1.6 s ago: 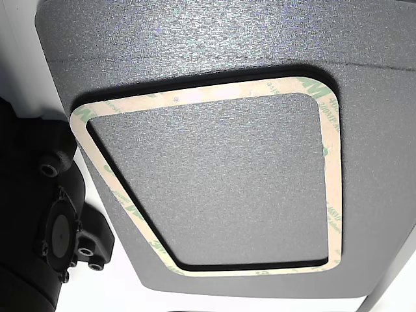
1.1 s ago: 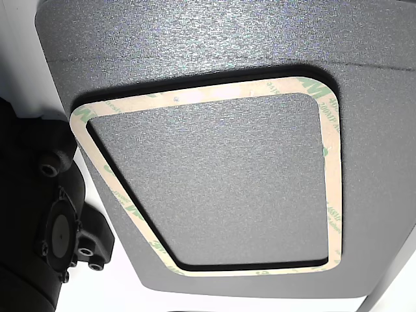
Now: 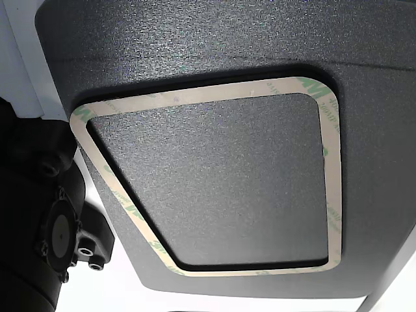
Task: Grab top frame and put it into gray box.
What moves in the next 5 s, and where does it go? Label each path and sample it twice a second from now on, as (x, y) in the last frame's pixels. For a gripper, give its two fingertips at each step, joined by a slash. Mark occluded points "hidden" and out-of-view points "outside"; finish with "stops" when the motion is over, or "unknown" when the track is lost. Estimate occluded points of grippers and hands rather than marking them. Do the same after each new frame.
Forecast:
rectangular frame with adhesive backing: (222, 175) (222, 175) (222, 175) (222, 175) (222, 175) (222, 175) (222, 175) (222, 175) (222, 175) (247, 196) (307, 249)
black robot gripper: outside outside outside (322, 257)/(391, 269) (315, 216)/(388, 223) (307, 175)/(384, 177) (302, 165)/(373, 165) (296, 155)/(362, 153) (297, 149)/(354, 148) (298, 146)/(348, 145) outside

